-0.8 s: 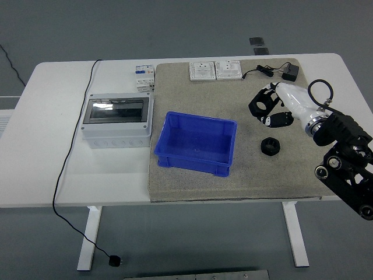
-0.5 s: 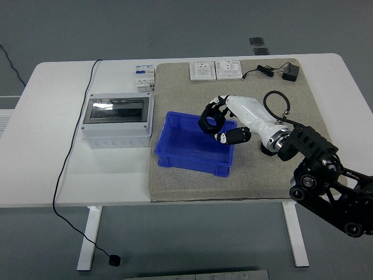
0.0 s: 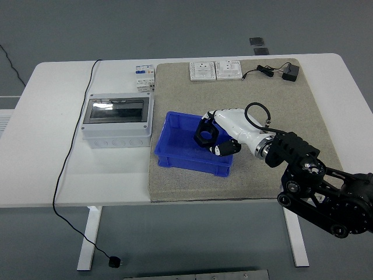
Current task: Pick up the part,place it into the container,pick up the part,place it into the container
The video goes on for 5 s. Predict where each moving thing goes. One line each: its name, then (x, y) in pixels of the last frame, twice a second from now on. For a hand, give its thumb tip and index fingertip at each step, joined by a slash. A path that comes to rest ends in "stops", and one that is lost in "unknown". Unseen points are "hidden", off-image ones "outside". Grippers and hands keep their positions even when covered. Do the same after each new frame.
large black hex nut: (206, 135) (193, 130) (186, 129) (180, 128) stops
small black hex nut: hidden hidden hidden (270, 146) (270, 146) (277, 149) (280, 152) (282, 153) (282, 153) (282, 151) (265, 128)
white and black robot hand: (210, 149)/(203, 119) (215, 148)/(206, 117) (237, 148)/(234, 118) (256, 150)/(257, 122) (259, 158)/(260, 132) (264, 156)/(262, 138) (272, 141)/(267, 127) (282, 144)/(275, 120) (283, 166)/(282, 130) (281, 163)/(280, 139) (266, 140)/(264, 115)

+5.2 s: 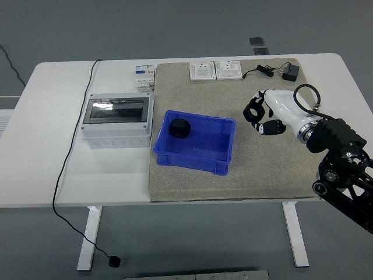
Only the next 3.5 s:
small black hex nut: (254, 113) (222, 121) (216, 132) (207, 142) (199, 146) (199, 146) (204, 146) (206, 145)
blue plastic bin: (195, 142) (195, 142) (195, 142) (195, 142) (195, 142) (195, 142) (200, 142) (203, 141)
white and black robot hand: (255, 125)/(253, 100) (225, 135)/(221, 107) (219, 145)/(214, 119) (216, 144)/(210, 113) (218, 139)/(216, 108) (222, 132)/(224, 103) (229, 126)/(234, 98) (231, 123)/(234, 94)

